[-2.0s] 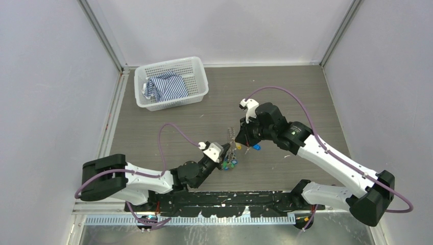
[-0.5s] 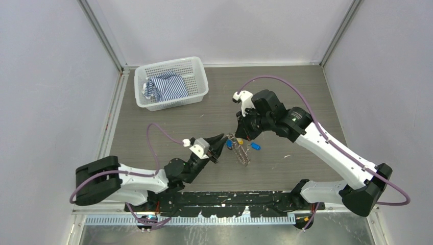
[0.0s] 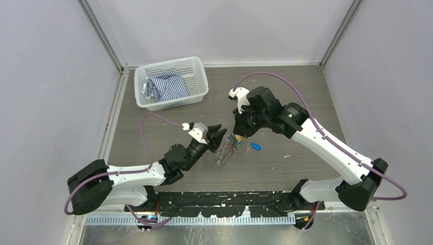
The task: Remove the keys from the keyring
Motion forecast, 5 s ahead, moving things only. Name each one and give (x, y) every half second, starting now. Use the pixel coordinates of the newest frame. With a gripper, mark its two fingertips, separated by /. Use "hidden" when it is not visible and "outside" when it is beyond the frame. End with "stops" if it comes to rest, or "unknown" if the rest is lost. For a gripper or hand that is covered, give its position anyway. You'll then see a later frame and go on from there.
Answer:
metal keyring with coloured keys: (229, 149) (235, 143) (229, 139) (229, 158) (229, 159) (228, 160) (227, 159) (225, 156) (225, 156) stops
robot's left gripper: (222, 125)/(226, 128) (226, 131)/(228, 133) (234, 143)/(236, 146) (232, 155)/(233, 157) (228, 153)/(230, 155) (227, 152)/(229, 154) (227, 151)/(229, 154) (228, 150)/(230, 152) (229, 151)/(229, 151) (227, 148)/(228, 148) (225, 145)/(226, 145)
robot's right gripper: (235, 132)/(236, 132) (235, 127)/(235, 126) (233, 129)/(233, 129) (232, 147)/(232, 147) (229, 150)/(230, 150) (229, 150)/(229, 150) (229, 151)/(229, 151) (228, 151)/(229, 151) (232, 147)/(233, 147) stops

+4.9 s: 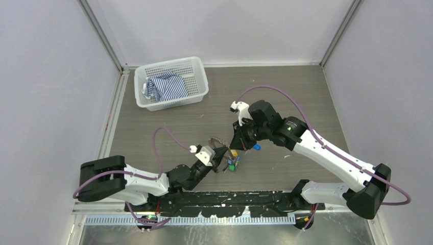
metal keyring with coloured keys: (225, 153) (224, 152) (224, 153) (225, 155) (226, 156) (225, 156) (224, 154) (222, 154) (224, 147) (234, 128) (223, 149)
robot's left gripper: (227, 146)/(227, 146) (225, 145)/(225, 145) (224, 145)/(224, 145) (224, 146)/(225, 146) (224, 147)/(225, 148) (224, 146)/(225, 147) (224, 146)/(224, 147) (223, 145)/(224, 145) (216, 146)/(216, 146) (230, 124)/(230, 124) (218, 156)/(218, 156)
robot's right gripper: (232, 147)/(232, 147) (228, 151)/(228, 151) (228, 153)/(228, 153) (228, 155)/(228, 155) (228, 157)/(228, 156) (230, 155)/(231, 155) (232, 153)/(233, 152) (233, 151)/(240, 146) (234, 146)/(242, 144) (246, 124)/(256, 126) (234, 138)/(243, 136)

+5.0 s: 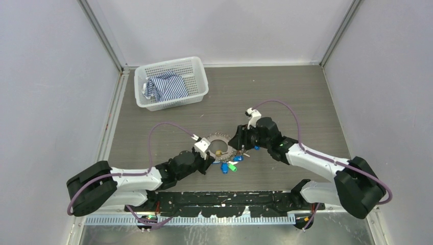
robot's left gripper: (214, 158)/(214, 158) (211, 158)/(211, 158) (208, 157)/(209, 158) (206, 156)/(206, 156) (204, 156)/(204, 156) (206, 152)/(206, 152) (211, 148)/(211, 148) (217, 155)/(217, 155) (218, 156)/(218, 157) (219, 161)/(219, 161) (219, 161)/(220, 161)
robot's right gripper: (229, 144)/(237, 141) (217, 147)/(222, 143) (215, 156)/(219, 152) (212, 156)/(217, 150) (210, 153)/(214, 147) (217, 146)/(219, 146) (225, 130)/(231, 132) (221, 143)/(225, 148) (226, 147)/(230, 154) (225, 149)/(228, 158) (226, 150)/(228, 159)

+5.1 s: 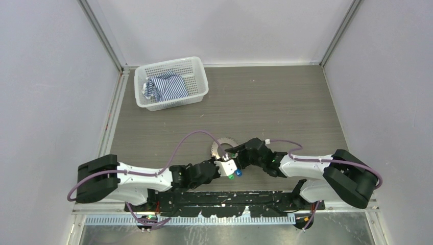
metal keyring with coloured keys: (226, 154) (229, 155) (230, 155) (231, 155) (231, 155) (232, 155) (233, 155) stops
robot's left gripper: (220, 161)/(220, 162) (221, 164)/(221, 164) (224, 164)/(224, 164) (224, 164)/(224, 164) (225, 163)/(225, 164) (225, 163)/(225, 163) (228, 160)/(228, 161) (227, 154)/(227, 154) (227, 151)/(228, 152) (226, 150)/(226, 150) (225, 148)/(225, 149)
robot's right gripper: (226, 151)/(228, 160) (229, 153)/(231, 163) (231, 155)/(234, 165) (226, 156)/(228, 163) (227, 158)/(228, 161) (229, 159)/(229, 159) (233, 155)/(233, 155) (233, 148)/(234, 148) stops

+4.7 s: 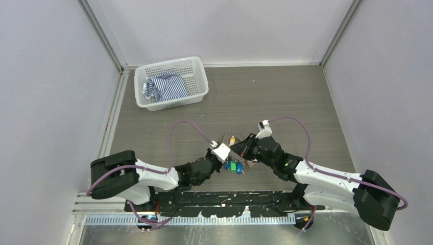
robot's left gripper: (226, 150)/(226, 150) (223, 147)/(223, 147) (226, 149)/(226, 150) (230, 156)/(231, 157) (229, 154)/(231, 156) (234, 154)/(235, 156) stops

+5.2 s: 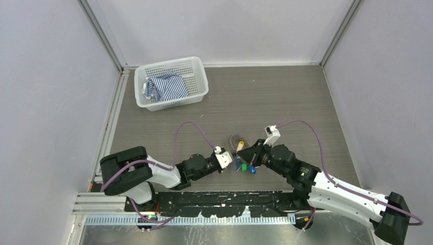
metal keyring with coloured keys: (241, 152) (240, 151) (240, 151) (239, 151) (240, 152) (240, 155) (238, 157) (239, 161) (238, 164) (237, 162) (236, 161)
robot's left gripper: (236, 153)/(237, 154) (235, 150)/(235, 150) (233, 151)/(234, 151) (232, 151)/(232, 151) (235, 157)/(236, 159) (237, 158)/(238, 160) (235, 159)/(237, 163) (236, 159)/(237, 162) (236, 158)/(238, 162) (237, 158)/(238, 161) (236, 155)/(237, 158)

